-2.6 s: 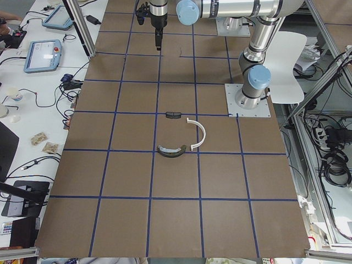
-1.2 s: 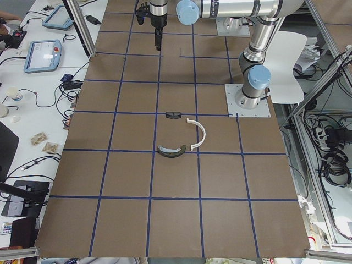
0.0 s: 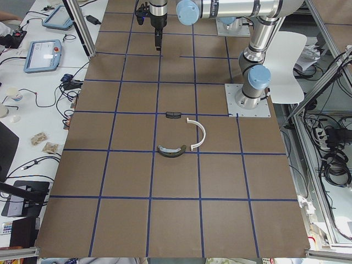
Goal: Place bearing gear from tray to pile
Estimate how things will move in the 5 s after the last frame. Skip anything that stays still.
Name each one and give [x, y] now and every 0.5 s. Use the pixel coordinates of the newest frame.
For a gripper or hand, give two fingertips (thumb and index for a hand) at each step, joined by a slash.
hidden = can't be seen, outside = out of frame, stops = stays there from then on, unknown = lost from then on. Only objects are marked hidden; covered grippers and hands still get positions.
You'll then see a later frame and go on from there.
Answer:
robot's left gripper: [159, 50]/[160, 38] [159, 52]/[159, 40] [158, 52]/[159, 40] [158, 52]/[159, 40] [158, 52]/[159, 40] [158, 55]/[159, 43] [157, 56]/[157, 46] [159, 58]/[159, 49] [162, 59]/[162, 51] [165, 61]/[164, 54] [165, 62]/[164, 56]
robot's right gripper: outside [164, 7]/[164, 5] [167, 31]/[169, 29] [166, 52]/[167, 51] [166, 58]/[167, 55] [160, 46]/[164, 38] [159, 15]/[161, 8] outside outside outside outside

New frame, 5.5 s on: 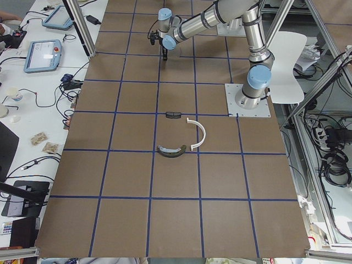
small black bearing gear: [166, 58] [164, 56] [158, 64] [162, 88] [169, 116] [172, 122] stops
robot's left gripper: [165, 61]/[165, 58] [164, 58]/[164, 56] [158, 63]/[158, 60] [159, 88]/[159, 86] [169, 119]/[170, 116] [172, 124]/[173, 121] [165, 125]/[166, 116] [153, 107]/[156, 96] [152, 92]/[154, 81] [154, 84]/[155, 73] [156, 72]/[156, 62]
robot's right gripper: outside outside outside outside outside [161, 2]/[161, 0] [158, 29]/[159, 28] [160, 51]/[161, 49] [161, 57]/[162, 54] [161, 50]/[162, 42] [161, 19]/[162, 11]

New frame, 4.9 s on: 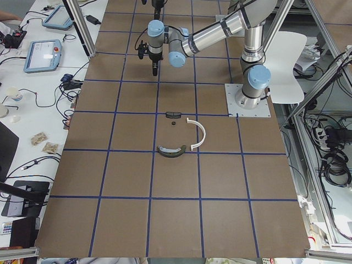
small black bearing gear: hidden hidden hidden [162, 61] [162, 61] [162, 61] [161, 73] [160, 85] [160, 97] [164, 108] [167, 120]
human hand: outside outside outside outside outside [21, 18]/[25, 17] [21, 18]/[25, 17] [21, 19]/[25, 17] [20, 18]/[24, 16] [16, 15]/[20, 12] [12, 11]/[15, 9]
robot's left gripper: [155, 76]/[156, 65] [159, 66]/[158, 56] [160, 61]/[159, 52] [162, 62]/[161, 54] [161, 62]/[161, 57] [162, 61]/[161, 59] [159, 61]/[159, 59] [157, 79]/[157, 77] [162, 103]/[162, 100] [173, 127]/[174, 123] [176, 131]/[176, 127]
robot's right gripper: [157, 28]/[159, 20] [170, 5]/outside outside outside stops

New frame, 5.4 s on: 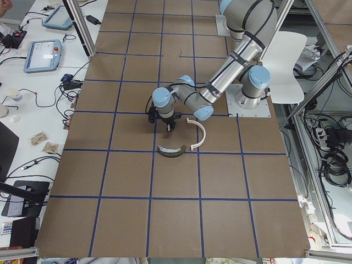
human hand: [8, 9]/[12, 5] [19, 17]/[25, 15] [22, 21]/[28, 19] [20, 23]/[25, 19] stops
robot's left gripper: [172, 129]/[172, 126] [169, 127]/[169, 123] [166, 126]/[167, 112] [160, 100]/[163, 87] [162, 61]/[163, 50] [175, 48]/[174, 37] [171, 49]/[169, 37] [171, 45]/[170, 34] [169, 42]/[168, 31] [165, 40]/[165, 29] [165, 39]/[165, 28]

